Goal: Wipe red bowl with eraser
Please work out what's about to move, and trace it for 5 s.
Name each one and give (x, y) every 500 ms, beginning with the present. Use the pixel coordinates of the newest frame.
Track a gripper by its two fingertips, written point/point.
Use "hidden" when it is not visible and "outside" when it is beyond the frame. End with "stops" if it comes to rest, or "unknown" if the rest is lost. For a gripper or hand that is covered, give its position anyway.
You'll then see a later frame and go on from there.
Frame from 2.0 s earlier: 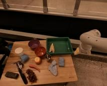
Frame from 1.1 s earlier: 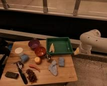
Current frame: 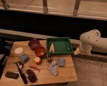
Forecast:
robot's right gripper: (77, 54)/(90, 54) (72, 53)/(84, 51) (59, 53)/(70, 48) (45, 61)/(55, 51) (40, 66)/(50, 55) (39, 66)/(48, 54) (28, 65)/(36, 53) (15, 68)/(22, 55) (12, 68)/(18, 55) (13, 69)/(19, 57) (10, 71)/(16, 59)

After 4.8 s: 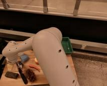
black eraser: (12, 75) (12, 75) (12, 75) (12, 75) (12, 75) (12, 75) (12, 75) (13, 74) (15, 67) (17, 61) (27, 57)
black-handled metal kitchen tool: (21, 72) (21, 72) (21, 72) (21, 72) (21, 72) (21, 72) (21, 72) (21, 72) (20, 72) (20, 72) (18, 72)
robot's right gripper: (11, 70)/(18, 59) (6, 72)/(12, 60) (3, 75)/(8, 63) (3, 76)/(8, 63) (4, 78)/(9, 66) (7, 79)/(12, 67) (7, 80)/(12, 69) (9, 77)/(11, 73) (9, 73)/(9, 72) (11, 62)/(11, 62) (24, 56)/(24, 56)

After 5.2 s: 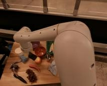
black eraser: (32, 56) (37, 56) (39, 55) (41, 53) (43, 52) (45, 50) (42, 50) (41, 51) (42, 52) (42, 51) (42, 51)
robot's right gripper: (30, 55)/(30, 54) (35, 54)/(36, 53) (37, 53)/(37, 53) (45, 48)/(45, 48) (47, 48)/(48, 47) (44, 47)/(45, 46) (41, 47)/(41, 47) (39, 49)/(39, 48) (41, 50)/(41, 50) (41, 49)/(41, 49) (40, 49)/(40, 49)

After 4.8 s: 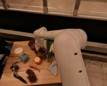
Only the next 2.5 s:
black eraser: (42, 51) (42, 51) (43, 51) (43, 51) (41, 52) (39, 53)
robot's right gripper: (40, 49)/(41, 48) (38, 50)/(39, 50) (39, 51)/(40, 51) (42, 50)/(43, 49) (38, 49)/(39, 48) (38, 51)/(38, 51)

